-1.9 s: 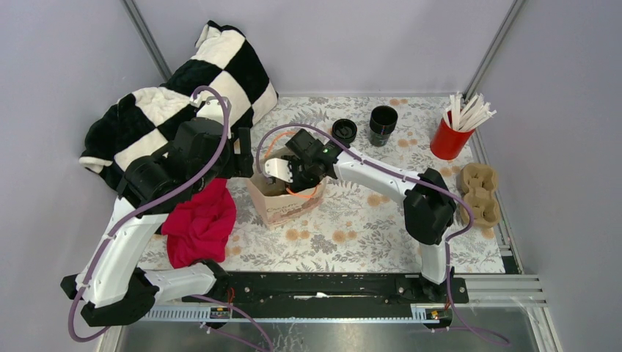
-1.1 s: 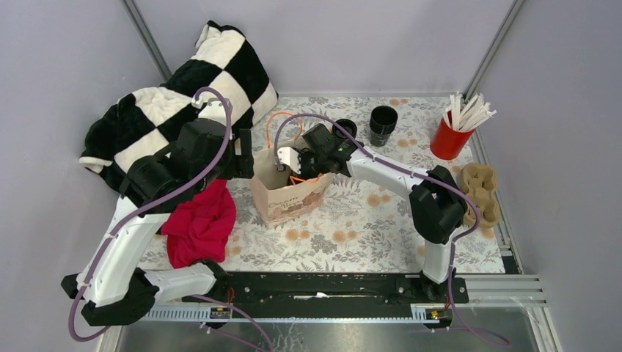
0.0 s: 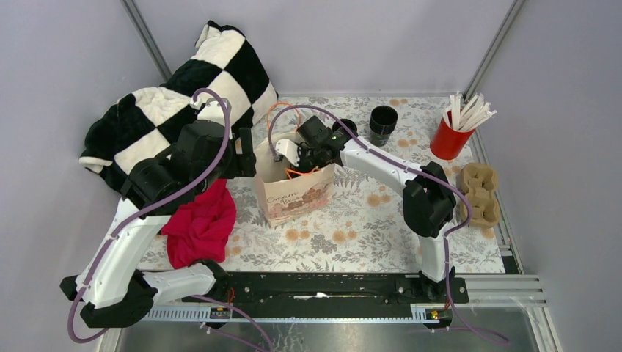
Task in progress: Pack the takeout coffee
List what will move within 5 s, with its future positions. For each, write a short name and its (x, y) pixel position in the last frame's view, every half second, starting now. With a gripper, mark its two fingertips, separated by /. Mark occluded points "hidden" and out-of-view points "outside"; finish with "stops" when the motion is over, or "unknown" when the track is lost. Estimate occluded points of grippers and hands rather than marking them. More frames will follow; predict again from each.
paper bag with orange handles: (294, 180) (296, 181) (296, 181) (296, 180) (296, 180) (296, 180) (296, 180) (291, 168) (294, 149) (298, 149) (311, 168)
black lidded coffee cup: hidden hidden hidden (317, 187) (317, 187) (317, 187) (317, 187) (309, 180) (309, 164) (312, 163) (325, 176)
brown cardboard cup carrier: hidden hidden hidden hidden hidden hidden hidden (289, 178) (292, 157) (295, 159) hidden
robot's left gripper: (222, 157)/(254, 157) (226, 156)/(258, 157) (233, 156)/(262, 157) (245, 150)/(273, 151) (247, 146)/(268, 146) (257, 154)/(267, 155) (265, 148)/(265, 148) (260, 144)/(260, 144) (269, 125)/(269, 125) (269, 120)/(269, 120) (275, 153)/(275, 153)
robot's right gripper: (304, 191)/(307, 171) (307, 191)/(313, 166) (303, 187)/(314, 162) (298, 166)/(318, 143) (323, 133)/(356, 121) (323, 153)/(346, 149) (336, 157)/(336, 157) (328, 156)/(328, 156) (319, 148)/(319, 148) (327, 151)/(327, 151) (334, 143)/(334, 143)

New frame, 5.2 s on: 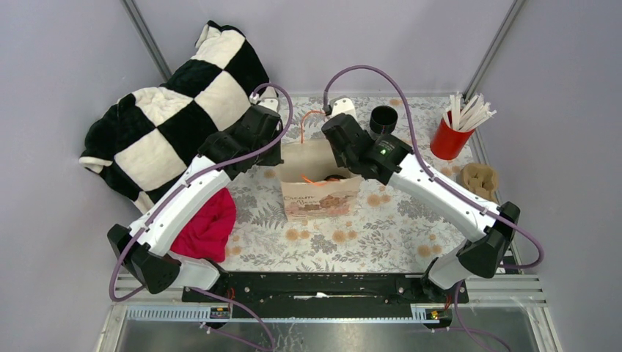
white wrapped straw: (457, 119) (457, 119) (457, 119) (457, 119) (457, 119) (457, 119) (457, 114) (462, 105) (409, 111) (329, 132) (314, 166)
robot's left gripper: (277, 156)/(278, 156) (263, 152)/(291, 154) (240, 137)/(274, 139) (235, 133)/(269, 137) (234, 133)/(269, 137) (234, 131)/(269, 135) (235, 131)/(269, 135) (238, 132)/(272, 136) (242, 134)/(276, 135) (238, 137)/(270, 134) (236, 139)/(268, 134)
robot's right gripper: (340, 152)/(349, 148) (370, 110)/(407, 102) (437, 111)/(461, 115) (454, 91)/(460, 93) (446, 98)/(455, 100) (450, 96)/(455, 98) (456, 95)/(456, 95) (477, 64)/(477, 64) (441, 60)/(441, 60) (360, 92)/(360, 92) (311, 129)/(325, 127)

